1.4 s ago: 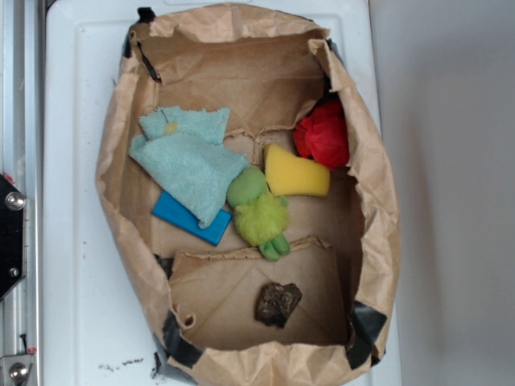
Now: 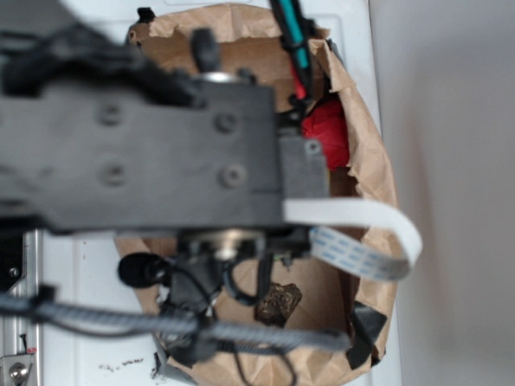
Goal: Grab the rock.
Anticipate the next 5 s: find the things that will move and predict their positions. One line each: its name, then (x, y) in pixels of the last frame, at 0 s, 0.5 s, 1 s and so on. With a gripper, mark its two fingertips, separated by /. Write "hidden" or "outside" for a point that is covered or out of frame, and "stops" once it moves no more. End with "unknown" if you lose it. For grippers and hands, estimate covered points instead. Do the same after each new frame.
robot's right gripper: (225, 181)/(203, 277) (291, 195)/(264, 278) (298, 204)/(272, 283) (271, 226)/(231, 296) (285, 277)/(231, 333) (312, 306)/(258, 358) (308, 320)/(250, 367) (290, 327)/(233, 370) (292, 324)/(244, 365) (309, 237)/(279, 298) (326, 151)/(316, 228)

